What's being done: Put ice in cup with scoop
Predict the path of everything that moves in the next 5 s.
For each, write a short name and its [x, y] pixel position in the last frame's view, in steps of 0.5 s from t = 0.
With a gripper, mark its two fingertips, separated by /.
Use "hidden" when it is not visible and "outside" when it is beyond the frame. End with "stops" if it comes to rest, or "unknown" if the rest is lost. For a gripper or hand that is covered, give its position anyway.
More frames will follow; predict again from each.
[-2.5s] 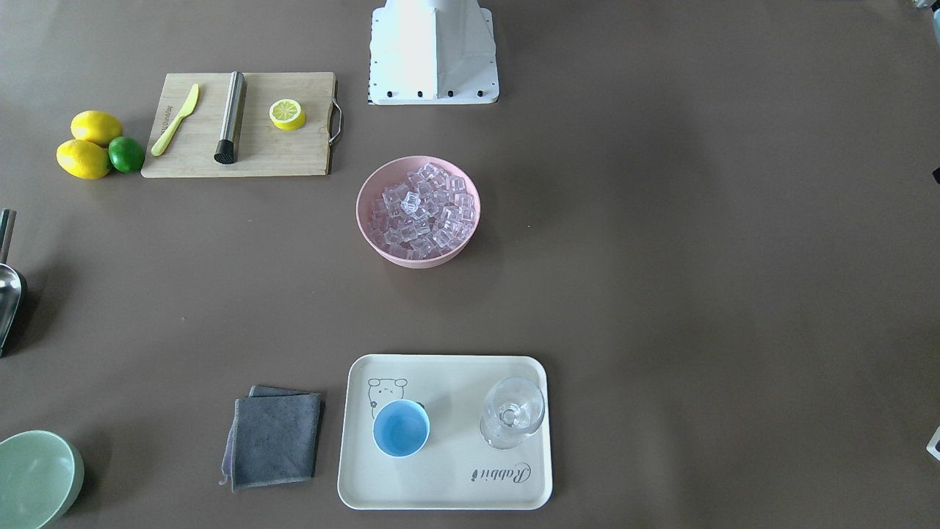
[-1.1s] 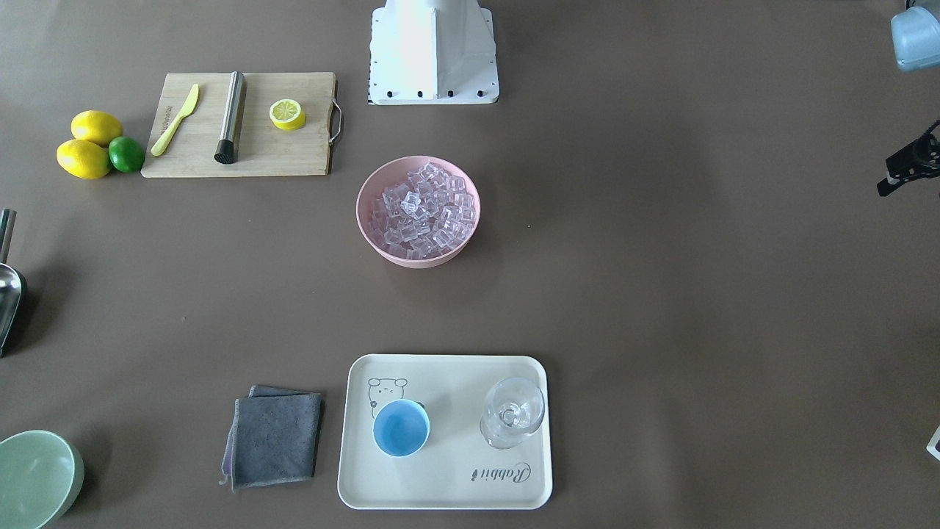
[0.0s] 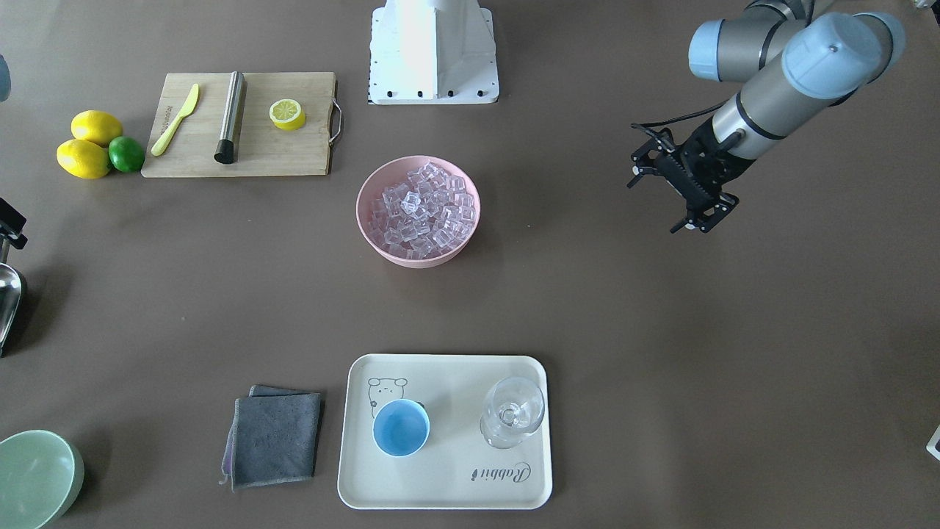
metal scoop: [3, 292] [6, 290] [8, 288] [14, 281] [25, 264] [35, 247] [120, 214] [215, 184] [279, 168] [322, 170] [361, 176]
robot's left gripper: [674, 230]/[633, 189] [593, 228]/[566, 186] [560, 226]/[545, 184] [534, 229]/[525, 188] [502, 224]/[495, 184] [487, 226]/[481, 185] [479, 229]/[473, 188] [474, 231]/[469, 190] stops
robot's right gripper: [22, 246]/outside [33, 244]/outside [24, 236]/[12, 236] [10, 225]/outside outside outside [46, 167]/[33, 178] [143, 134]/[134, 144] [203, 117]/[196, 128] [272, 126]/[268, 137] [302, 137]/[298, 149]

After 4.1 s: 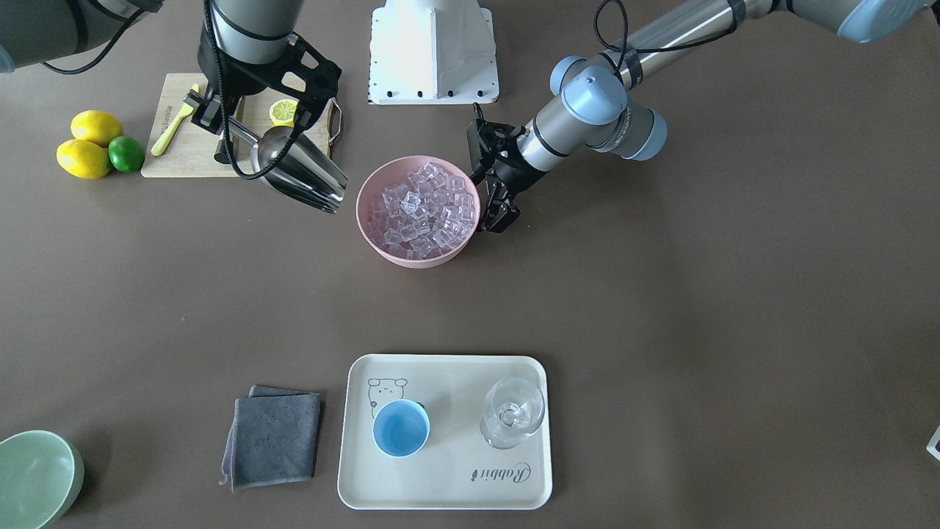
metal scoop: [292, 165] [330, 171] [365, 177] [378, 184] [381, 192] [383, 202] [386, 211] [382, 210] [378, 208] [373, 206] [355, 225]
pink bowl of ice: [419, 212] [419, 212] [419, 212] [420, 212] [419, 213] [418, 216] [416, 221] [416, 226] [416, 231] stops
clear ice cube: [438, 235] [438, 235] [438, 235] [440, 236] [445, 240] [451, 260] [456, 294] stops
clear ice cube: [451, 228] [451, 228] [451, 228] [455, 229] [459, 231] [467, 251] [479, 288] stops
clear ice cube: [463, 210] [463, 210] [463, 210] [467, 210] [470, 210] [472, 215] [474, 224] [487, 240] [500, 256] [514, 272] [514, 272]
small cluster of clear ice cubes: [411, 210] [411, 210] [412, 211] [414, 214] [418, 219] [422, 226] [426, 234] [422, 234] [418, 232] [414, 231] [391, 254]
robot's right gripper: [220, 119]/[213, 130] [280, 128]/[276, 140] [307, 141]/[304, 152] [326, 153]/[323, 164] [328, 159]/[325, 169] [328, 178]/[324, 188] [329, 185]/[325, 194] [329, 185]/[324, 194] [331, 188]/[325, 196] [322, 179]/[314, 186] [320, 177]/[310, 184]

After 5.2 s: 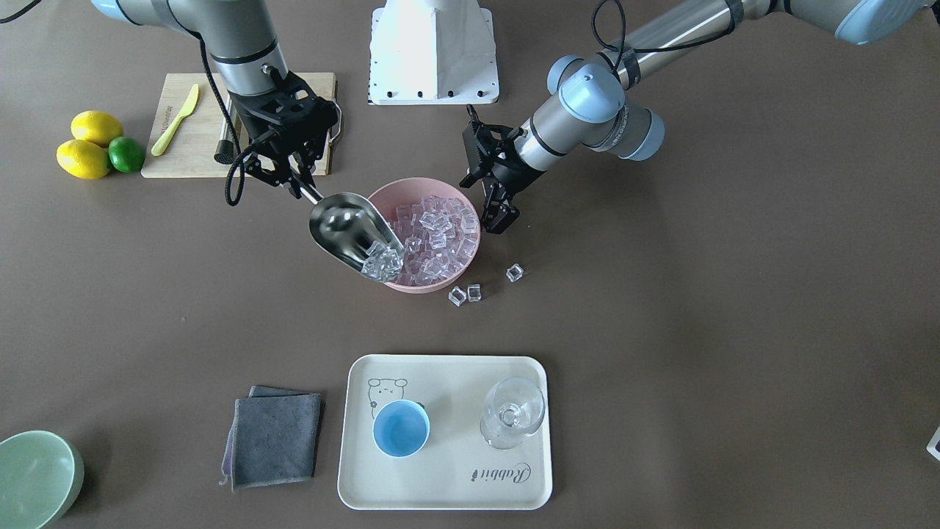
metal scoop: [350, 231] [347, 288] [345, 345] [335, 379] [312, 369] [289, 360] [197, 337] [77, 310] [16, 292] [3, 284] [8, 282]
small cluster of clear ice cubes: [383, 262] [381, 320] [378, 378] [379, 418] [389, 423] [398, 429] stops
robot's left gripper: [471, 233]/[462, 191] [474, 230]/[466, 188] [482, 227]/[476, 186] [492, 222]/[486, 181] [514, 217]/[508, 176] [533, 221]/[518, 178] [588, 234]/[549, 198] [712, 256]/[657, 232] [837, 256]/[773, 238] outside/[890, 228] outside
robot's right gripper: [310, 189]/[299, 196] [281, 244]/[268, 251] [296, 286]/[283, 295] [296, 311]/[282, 321] [289, 306]/[277, 316] [259, 288]/[246, 298] [162, 251]/[146, 257] [81, 232]/[65, 233] [24, 220]/[9, 220] [13, 224]/outside [17, 221]/outside

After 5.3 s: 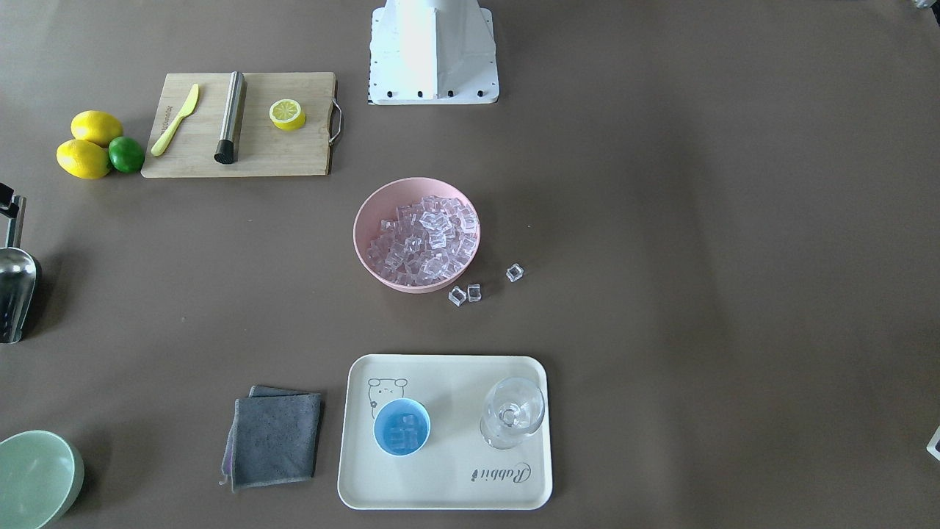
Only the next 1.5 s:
robot's right gripper: [16, 214]/outside outside outside outside

